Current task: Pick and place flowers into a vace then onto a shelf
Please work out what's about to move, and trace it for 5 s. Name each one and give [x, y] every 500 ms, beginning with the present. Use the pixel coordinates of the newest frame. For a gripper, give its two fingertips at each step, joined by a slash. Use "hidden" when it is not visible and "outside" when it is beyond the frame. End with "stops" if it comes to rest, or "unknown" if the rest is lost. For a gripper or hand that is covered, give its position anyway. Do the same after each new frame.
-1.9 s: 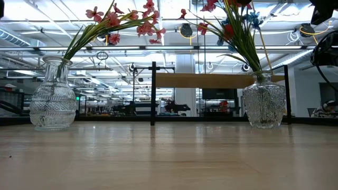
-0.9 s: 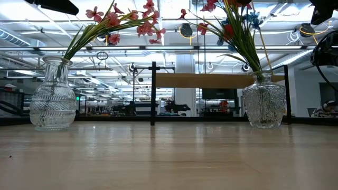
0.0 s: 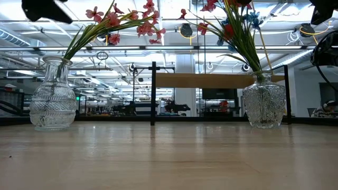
round glass vase with pink flowers: [54, 95] [54, 95] [54, 95] [57, 95] [58, 96] [58, 96] [58, 95] [56, 92] [79, 71] [109, 43] [138, 24]
robot's left gripper: [72, 22]/[68, 2] [32, 68]/[28, 59] [47, 77]/[48, 74] [52, 89]/[56, 86] [57, 85]/[61, 82] [65, 78]/[70, 74] [68, 78]/[74, 74] [72, 73]/[76, 71] [84, 53]/[89, 49] [112, 26]/[118, 21] [136, 15]/[141, 9]

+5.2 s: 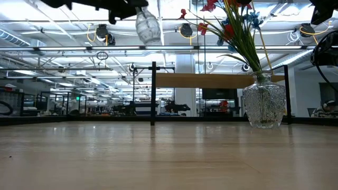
round glass vase with pink flowers: [147, 22] [159, 41] [168, 57] [167, 59] stops
robot's left gripper: [146, 12]/[150, 5] [167, 35]/[173, 30] [169, 51]/[175, 47] [168, 57]/[174, 53] [168, 56]/[175, 52] [166, 51]/[176, 44] [162, 42]/[173, 36] [190, 44]/[203, 32] [222, 69]/[236, 54] [220, 68]/[240, 56] [199, 66]/[224, 57]

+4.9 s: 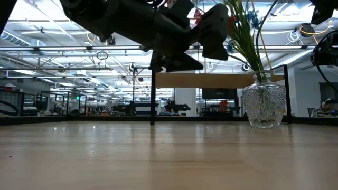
cut-glass vase with red and blue flowers: [264, 100] [264, 100] [264, 100] [264, 100] [264, 100] [264, 100] [264, 100] [264, 100] [264, 100] [264, 100] [273, 100]
robot's left gripper: [203, 66]/[228, 56] [206, 68]/[230, 56] [224, 87]/[245, 73] [241, 76]/[262, 65] [245, 77]/[264, 65] [244, 77]/[263, 66] [247, 78]/[268, 68] [247, 78]/[267, 69] [247, 78]/[266, 69] [247, 80]/[267, 71] [260, 88]/[282, 82]

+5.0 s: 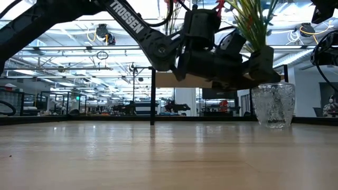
cut-glass vase with red and blue flowers: [273, 100] [278, 100] [283, 100] [284, 100] [284, 99] [280, 93] [260, 69] [242, 54] [232, 55] [223, 57] [214, 59]
robot's left gripper: [260, 88]/[282, 82] [264, 81]/[286, 73] [270, 72]/[292, 63] [279, 80]/[304, 73] [281, 80]/[294, 76] [278, 77]/[291, 74] [262, 44]/[273, 40] [240, 41]/[249, 37] [234, 38]/[243, 34] [221, 48]/[228, 45] [211, 53]/[219, 51]

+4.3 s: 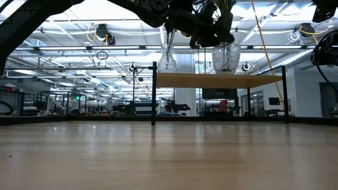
cut-glass vase with red and blue flowers: [226, 56] [217, 58] [209, 60] [202, 62] [204, 61] [205, 61] stops
robot's left gripper: [226, 44]/[234, 40] [216, 51]/[223, 49] [206, 56]/[214, 54] [200, 58]/[210, 56] [200, 58]/[211, 56] [205, 54]/[216, 52] [204, 53]/[216, 51] [203, 52]/[215, 50] [204, 48]/[217, 46] [198, 47]/[217, 44] [199, 46]/[219, 43]

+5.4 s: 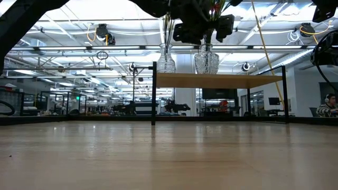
robot's left gripper: [202, 43]/[223, 40] [209, 37]/[231, 33] [206, 33]/[229, 33] [198, 29]/[220, 32] [194, 34]/[214, 42] [191, 32]/[201, 50] [191, 31]/[197, 51] [186, 31]/[194, 52] [165, 52]/[170, 60] [134, 28]/[134, 28] [89, 15]/[89, 15]

